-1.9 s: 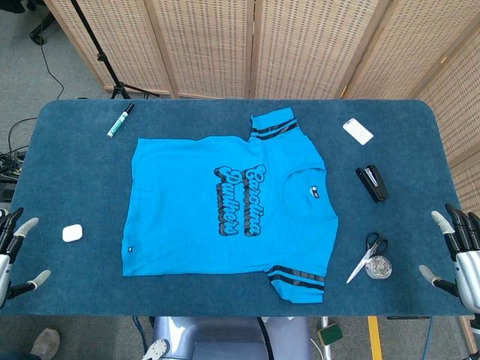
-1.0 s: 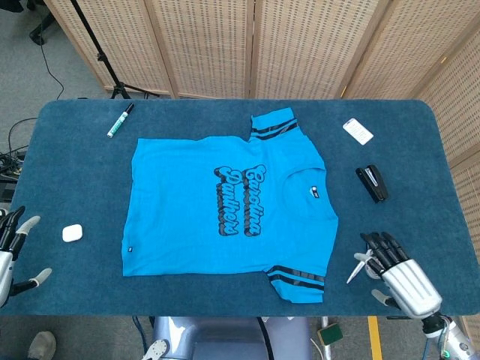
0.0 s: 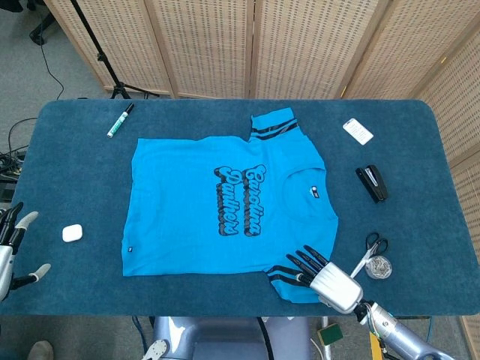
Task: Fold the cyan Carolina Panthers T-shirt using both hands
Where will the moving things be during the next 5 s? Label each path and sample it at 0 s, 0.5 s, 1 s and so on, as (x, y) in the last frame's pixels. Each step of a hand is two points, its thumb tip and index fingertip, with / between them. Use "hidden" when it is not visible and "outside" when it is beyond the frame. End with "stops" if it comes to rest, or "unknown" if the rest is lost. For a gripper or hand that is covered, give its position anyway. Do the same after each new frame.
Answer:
left robot hand: (49, 265)/(37, 213) (50, 264)/(38, 212) (51, 264)/(39, 212) (51, 264)/(40, 212) (51, 265)/(40, 213) (71, 274)/(72, 225) (108, 280)/(117, 247) (127, 283)/(134, 260) (127, 279)/(133, 259) (129, 278)/(133, 260) (128, 274)/(131, 262)
right robot hand: (319, 298)/(298, 277) (315, 294)/(292, 273) (307, 285)/(291, 271) (300, 276)/(292, 271) (301, 274)/(295, 271) (306, 276)/(300, 276) (309, 274)/(304, 275) (311, 272)/(305, 273) stops

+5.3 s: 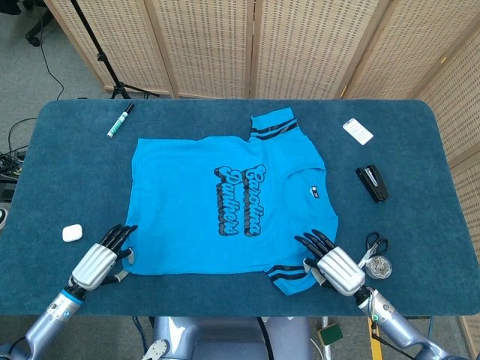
cyan Carolina Panthers T-shirt: (234, 207) (234, 207) (232, 209) (231, 225) (231, 243) (232, 252) (233, 256) (233, 259) (235, 237) (237, 217) (238, 211)
left robot hand: (127, 272)/(131, 263) (126, 272)/(128, 267) (122, 281)/(124, 275) (117, 302)/(119, 296) (115, 323)/(117, 317) (115, 334)/(118, 328) (116, 332)/(119, 326) (118, 328)/(120, 322) (123, 265)/(125, 258) (133, 209)/(134, 202) (140, 190)/(142, 181)
right robot hand: (312, 268)/(307, 271) (311, 268)/(307, 271) (308, 286)/(303, 288) (307, 317)/(301, 318) (312, 342)/(305, 343) (317, 357)/(310, 356) (319, 355)/(312, 354) (319, 349)/(313, 350) (324, 259)/(317, 263) (330, 188)/(323, 193) (331, 164)/(324, 169)

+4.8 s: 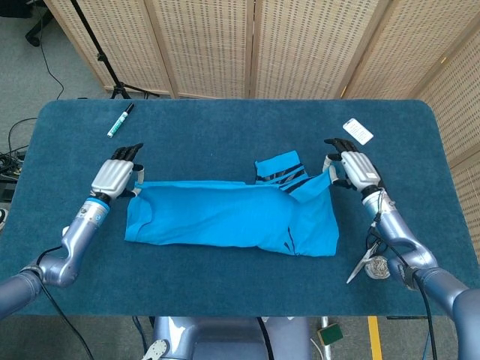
left robot hand: (139, 190)/(140, 183) (143, 190)/(146, 177) (142, 189)/(144, 146) (131, 192)/(134, 145) (123, 197)/(126, 150) (123, 202)/(128, 156) (118, 221)/(127, 177) (122, 228)/(135, 189) (122, 225)/(137, 192) (124, 229)/(143, 198) (131, 236)/(151, 212)
right robot hand: (331, 166)/(324, 171) (330, 162)/(323, 166) (327, 160)/(321, 164) (323, 156)/(318, 156) (315, 167)/(322, 124) (318, 153)/(332, 109) (335, 188)/(340, 140) (378, 235)/(384, 183) (387, 243)/(396, 191) stops

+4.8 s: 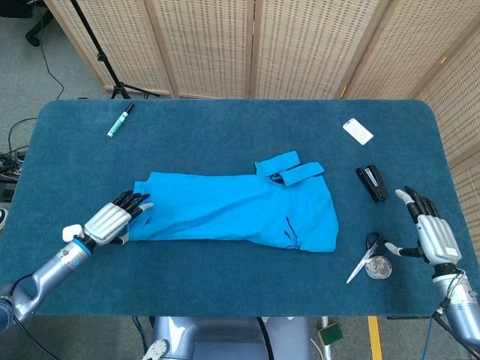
cyan Carolina Panthers T-shirt: (237, 206) (237, 206) (237, 206) (237, 207) (234, 209) (209, 209) (180, 211) (149, 212) (151, 211) (163, 211) (178, 213)
left robot hand: (130, 236)/(152, 205) (133, 237)/(148, 222) (133, 234)/(141, 229) (128, 230)/(135, 226) (110, 227)/(115, 221) (77, 218)/(81, 212) (43, 211)/(46, 204) (16, 206)/(19, 198) (36, 196)/(41, 188) (92, 203)/(99, 196) (154, 223)/(162, 220)

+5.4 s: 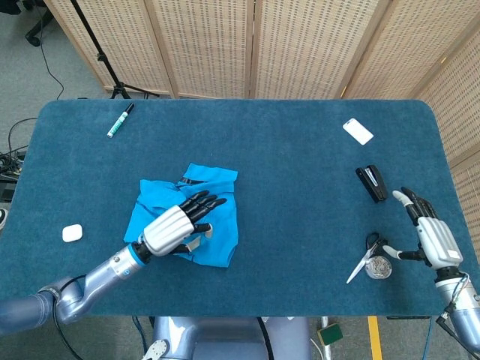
left robot hand: (200, 237)/(209, 236) (219, 258)/(227, 256) (219, 270)/(230, 260) (208, 257)/(233, 213) (198, 213)/(216, 169) (203, 208)/(220, 168) (205, 202)/(220, 169) (204, 190)/(216, 163) (204, 172)/(212, 140) (205, 166)/(213, 125) (188, 199)/(207, 161)
right robot hand: (383, 247)/(393, 192) (385, 245)/(396, 191) (386, 245)/(396, 191) (387, 244)/(398, 190) (389, 243)/(401, 188) stops

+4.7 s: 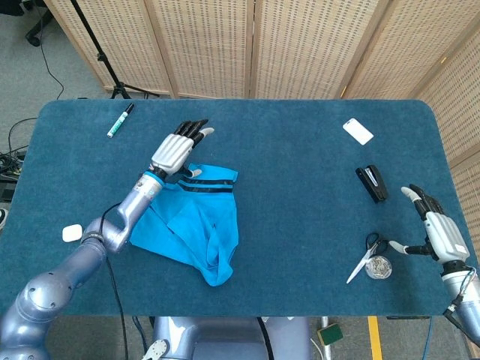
left robot hand: (201, 171)/(213, 130) (179, 218)/(203, 182) (163, 242)/(188, 213) (169, 238)/(191, 214) (177, 235)/(195, 217) (178, 232)/(194, 219) (182, 225)/(192, 219) (202, 213)/(209, 209) (223, 210)/(229, 207) (232, 210)/(242, 202) (233, 213)/(260, 186)

